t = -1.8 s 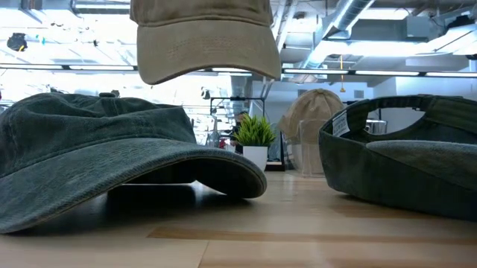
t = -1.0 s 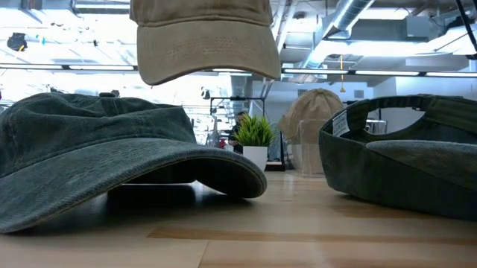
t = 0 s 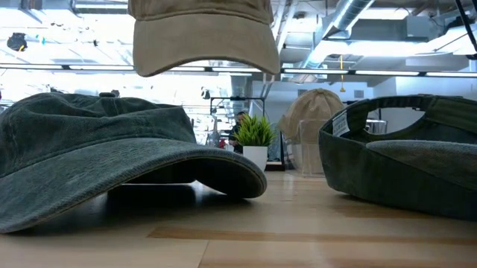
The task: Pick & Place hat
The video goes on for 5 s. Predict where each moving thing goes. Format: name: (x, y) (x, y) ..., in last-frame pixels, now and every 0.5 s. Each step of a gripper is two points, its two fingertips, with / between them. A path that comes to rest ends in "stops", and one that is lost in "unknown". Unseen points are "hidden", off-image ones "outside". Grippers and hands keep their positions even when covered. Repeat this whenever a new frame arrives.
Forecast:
tan baseball cap: (203, 22) (203, 26) (218, 33) (257, 18) (289, 6) (315, 3) (339, 3) (352, 3) (359, 6) (366, 18) (357, 22)
robot's left gripper: outside outside outside outside outside outside outside outside (161, 7)/outside stops

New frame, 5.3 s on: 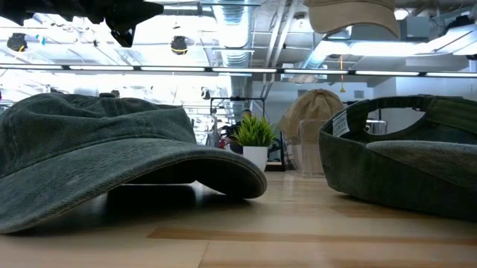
tan baseball cap: (352, 7) (329, 13) (327, 32) (325, 50) (323, 68) (315, 87) (316, 104) (317, 113) (318, 119) (318, 121) (318, 124)
robot's right gripper: outside outside outside outside (327, 26)/(327, 26) (325, 48)/(325, 48) (319, 68)/(319, 68) (325, 77)/(325, 77) (329, 84)/(329, 84) (330, 83)/(330, 85) (332, 93)/(329, 97)

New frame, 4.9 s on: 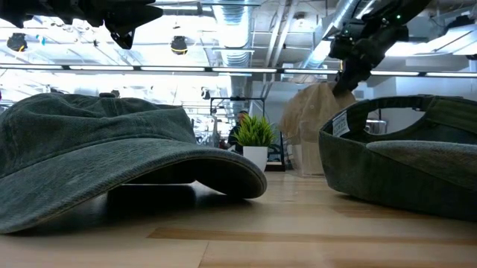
robot's left gripper: (160, 11)/outside (160, 11)/outside (160, 11)/outside (160, 11)/outside (160, 10)/outside (160, 10)/outside (160, 10)/outside (160, 10)/outside (160, 10)/outside (155, 14)/(144, 2) (154, 19)/(141, 7)
robot's right gripper: (332, 94)/(330, 97) (336, 89)/(334, 93) (340, 86)/(339, 89) (350, 49)/(348, 52) (374, 8)/(372, 12) outside outside outside outside/(359, 3) (356, 18)/(346, 27) (355, 52)/(346, 61)

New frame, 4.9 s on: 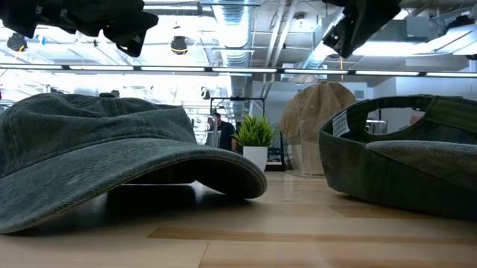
dark green baseball cap: (414, 156) (414, 156) (414, 156) (414, 156) (414, 156) (414, 156) (414, 156) (412, 155) (410, 154) (386, 118) (348, 43)
robot's left gripper: (154, 19)/(141, 8) (155, 19)/(141, 7) (155, 18)/(142, 6) (155, 16)/(142, 6) (156, 13)/(142, 3) (157, 8)/outside (157, 6)/outside (157, 5)/outside stops
robot's right gripper: (353, 48)/(344, 57) (371, 66)/(359, 75) (410, 63)/(402, 74) outside/(472, 63) outside outside outside outside outside outside (447, 56)/(447, 57)

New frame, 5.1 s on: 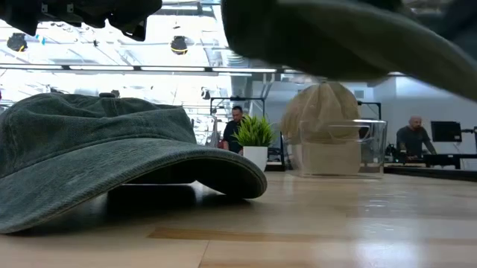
dark green baseball cap: (343, 33) (332, 9) hidden (259, 10) (244, 29) (234, 37) (234, 31) (234, 27) (237, 20) (239, 15) (239, 15)
robot's left gripper: (158, 2)/outside (158, 2)/outside (158, 2)/outside (158, 3)/outside (158, 3)/outside outside outside outside outside outside outside
robot's right gripper: (433, 43)/(433, 43) outside outside outside (279, 44)/(279, 44) (273, 46)/(273, 46) (274, 38)/(274, 38) (273, 30)/(273, 30) (273, 23)/(273, 23) (276, 5)/(276, 5) (277, 7)/(277, 7)

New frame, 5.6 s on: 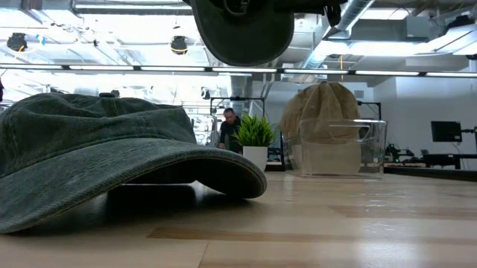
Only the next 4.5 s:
dark green baseball cap: (240, 16) (237, 18) (234, 21) (233, 23) (233, 27) (232, 26) (231, 26) (235, 24) (239, 22) (256, 10)
robot's right gripper: (276, 8)/(276, 8) (274, 5)/(274, 5) (272, 12)/(272, 12) (271, 17)/(271, 17) (269, 26)/(269, 26) (268, 22)/(268, 22) (269, 24)/(269, 24) (269, 24)/(269, 24) (270, 26)/(270, 26) outside

